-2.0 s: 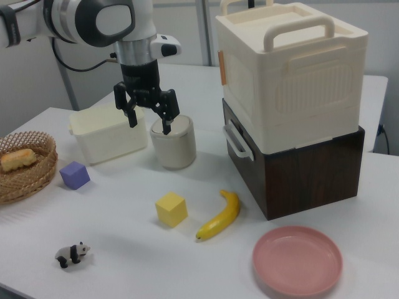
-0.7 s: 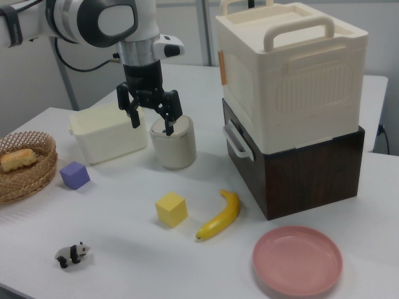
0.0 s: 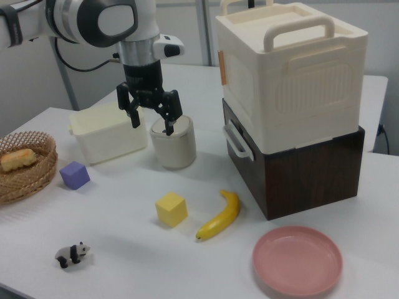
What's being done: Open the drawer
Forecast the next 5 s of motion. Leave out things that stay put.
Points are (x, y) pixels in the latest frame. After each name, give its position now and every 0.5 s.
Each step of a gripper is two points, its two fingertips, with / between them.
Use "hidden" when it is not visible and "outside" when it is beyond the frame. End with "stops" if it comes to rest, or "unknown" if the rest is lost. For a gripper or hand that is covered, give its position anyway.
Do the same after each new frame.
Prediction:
gripper: (170, 133)/(139, 127) (170, 133)/(139, 127) (171, 134)/(140, 128) (194, 136)/(164, 131) (223, 140)/(193, 138) (236, 139)/(206, 142) (237, 139)/(207, 142) (242, 141)/(213, 146) (242, 142)/(213, 150) (239, 142)/(211, 150) (238, 146)/(212, 154)

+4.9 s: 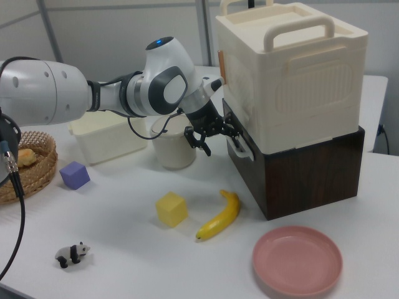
wooden drawer with white handle: (279, 136) (276, 137) (273, 138) (264, 141) (253, 144) (242, 147) (237, 148) (233, 149) stops
gripper: (238, 146)/(211, 154) (237, 148)/(214, 156) (232, 152)/(218, 157) (226, 154)/(212, 159) (211, 157)/(197, 162) (197, 158)/(185, 162) (188, 157)/(176, 161) (168, 157)/(156, 160) (154, 150)/(136, 151) (152, 132)/(121, 129) (159, 130)/(129, 125)

